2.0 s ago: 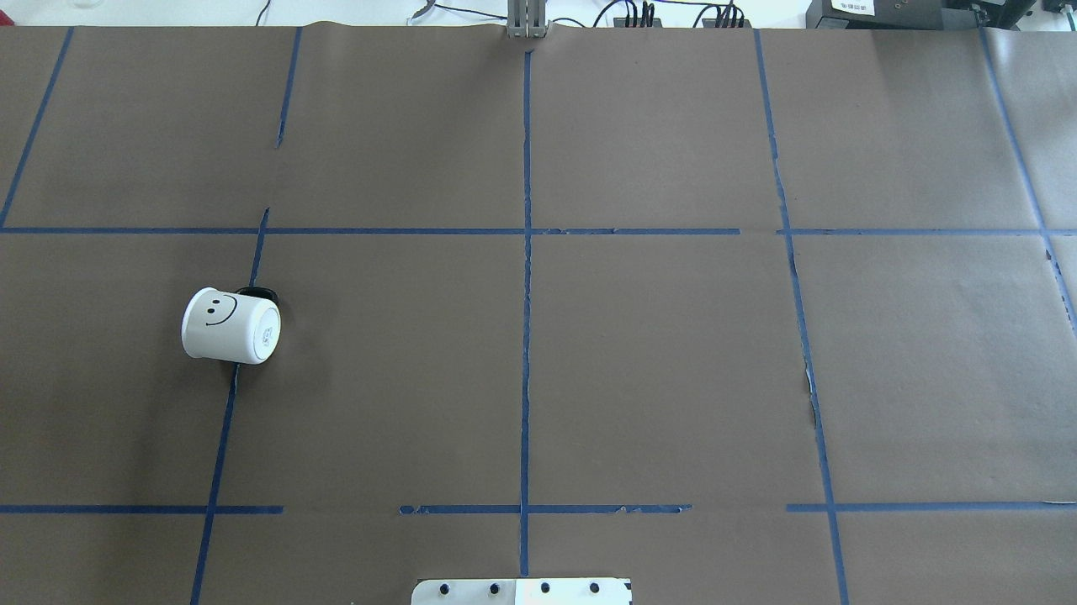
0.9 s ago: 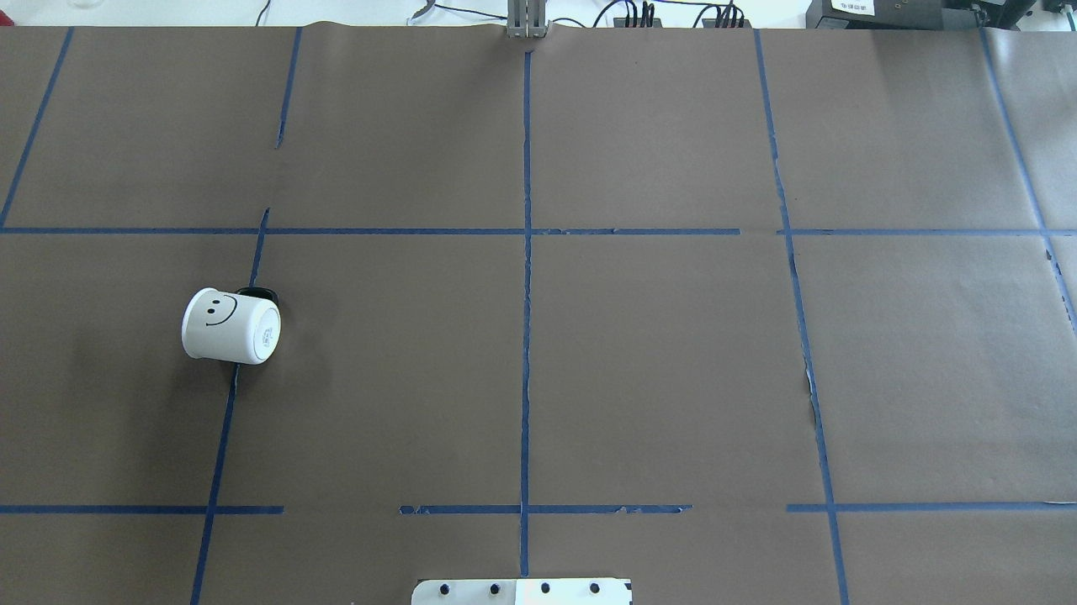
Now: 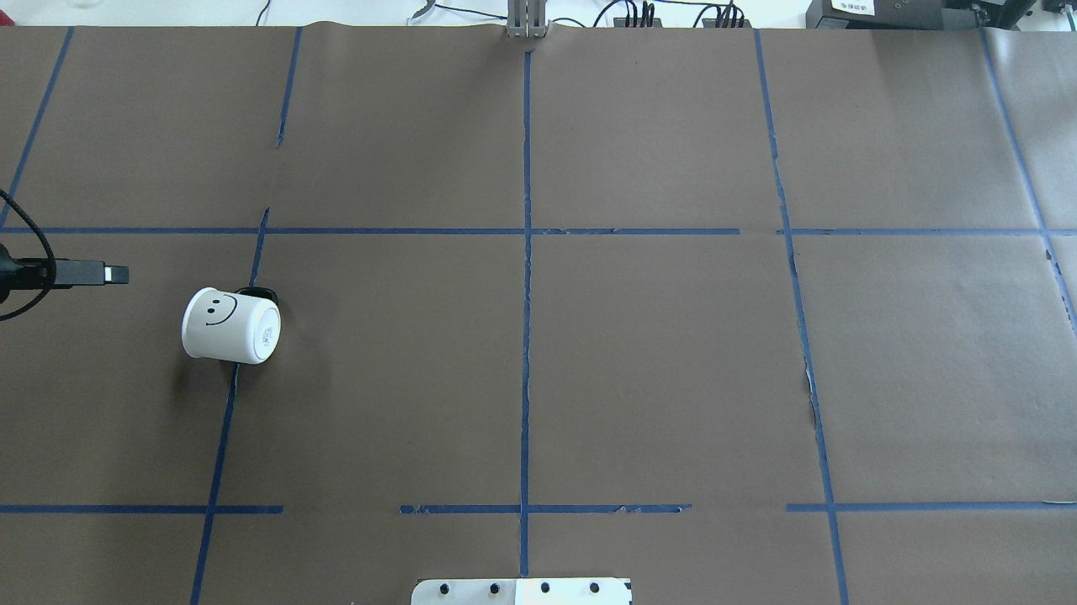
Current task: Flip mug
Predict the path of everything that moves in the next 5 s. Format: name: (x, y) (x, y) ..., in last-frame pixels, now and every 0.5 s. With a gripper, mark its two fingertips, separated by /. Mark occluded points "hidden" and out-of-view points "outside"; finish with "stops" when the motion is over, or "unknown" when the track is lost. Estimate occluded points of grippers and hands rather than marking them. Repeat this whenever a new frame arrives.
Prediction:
white smiley mug: (232, 324) (232, 324) (232, 324) (241, 318) (252, 310) (263, 302) (290, 287) (327, 272) (406, 275) (477, 284) (520, 295)
robot's left gripper: (70, 275)/(120, 276) (137, 293)/(168, 288) (193, 301)/(215, 295) (221, 324)/(231, 316) (236, 328)/(238, 317) (262, 296)/(262, 295) (298, 255)/(298, 253) (343, 256)/(345, 254) (428, 258)/(431, 256) (519, 264)/(523, 263) (542, 290)/(545, 290)

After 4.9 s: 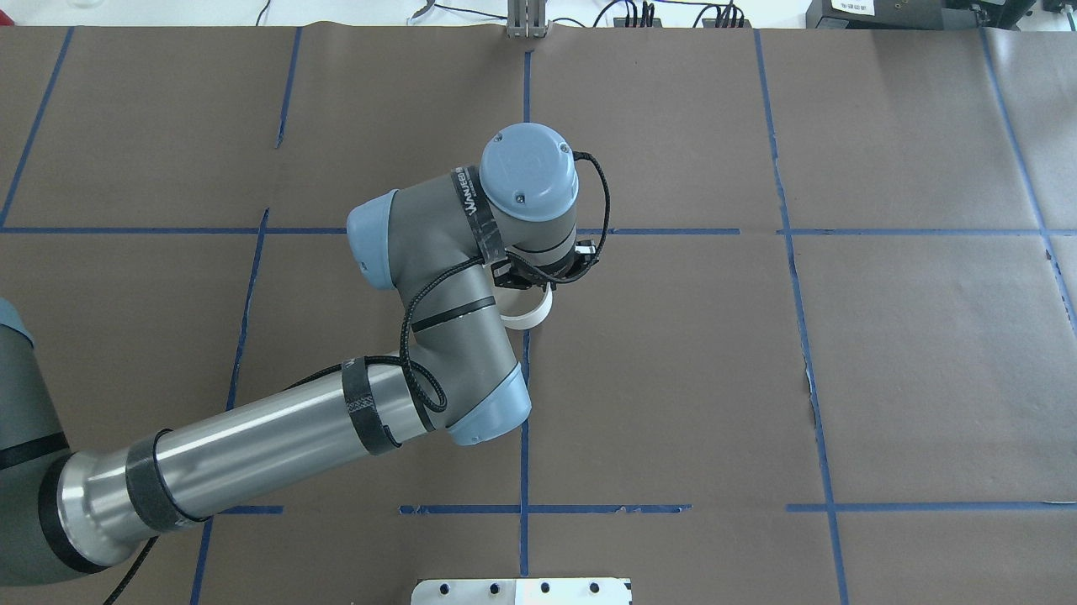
robot's left gripper: (545, 283)/(548, 282) (538, 293)/(545, 292) (476, 241)/(536, 230) (238, 170)/(312, 181) outside outside outside stops

